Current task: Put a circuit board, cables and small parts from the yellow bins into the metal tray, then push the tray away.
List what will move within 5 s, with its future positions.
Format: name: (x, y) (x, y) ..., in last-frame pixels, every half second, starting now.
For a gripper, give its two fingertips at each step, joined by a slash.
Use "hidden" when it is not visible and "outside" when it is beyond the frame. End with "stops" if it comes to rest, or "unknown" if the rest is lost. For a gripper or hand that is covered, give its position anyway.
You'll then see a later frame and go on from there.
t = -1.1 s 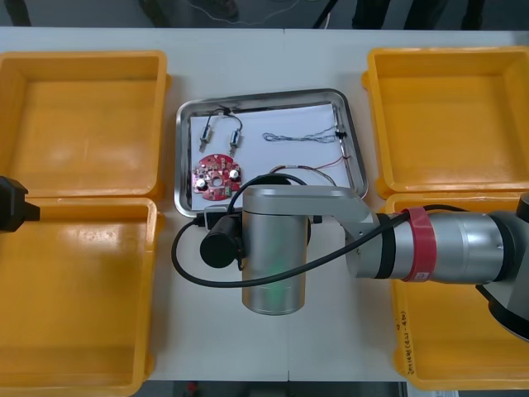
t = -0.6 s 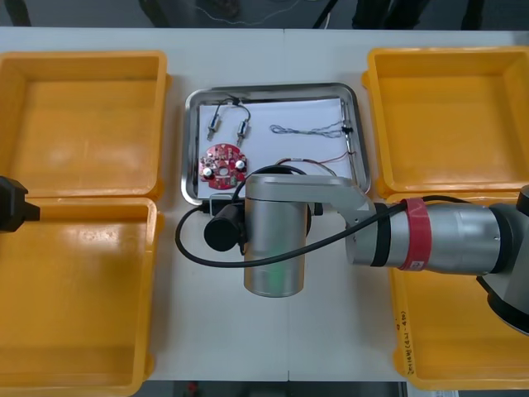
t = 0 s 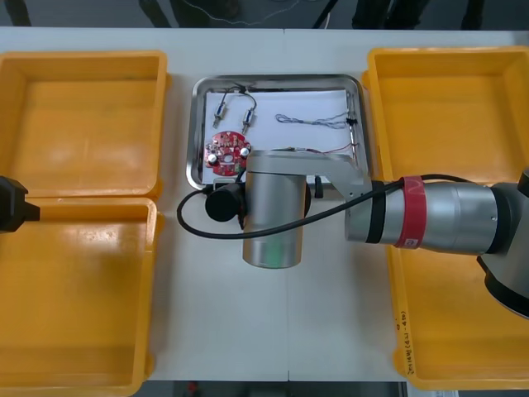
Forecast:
metal tray: (278, 131) (277, 120) (275, 109) (273, 97) (273, 85) stops
red circuit board: (227, 154) (227, 142) (224, 129) (223, 117) (223, 106) stops
wired pair of small metal parts: (235, 109) (234, 99) (232, 88) (230, 78) (230, 68) (230, 63) stops
bundled grey cable: (316, 121) (315, 110) (312, 99) (309, 88) (308, 78) (308, 73) stops
multicolored cable: (315, 161) (314, 149) (312, 139) hidden hidden hidden hidden hidden hidden (307, 108) (307, 108)
robot's right gripper: (276, 188)/(276, 182) (275, 174)/(275, 168) (272, 160)/(272, 154) (271, 146)/(271, 141) (270, 131)/(270, 126) (270, 128)/(270, 122) (270, 142)/(270, 116) (270, 155)/(270, 127) (264, 179)/(270, 148) (240, 203)/(261, 175) (292, 182)/(322, 168)

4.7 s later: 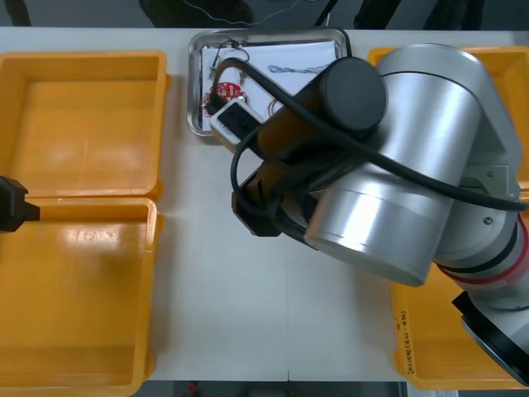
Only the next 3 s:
robot's right gripper: (250, 203)/(275, 179) (333, 166)/(363, 158) (420, 153)/(451, 155) (466, 175)/(497, 181) (502, 209)/outside (511, 210)/outside (510, 211)/outside

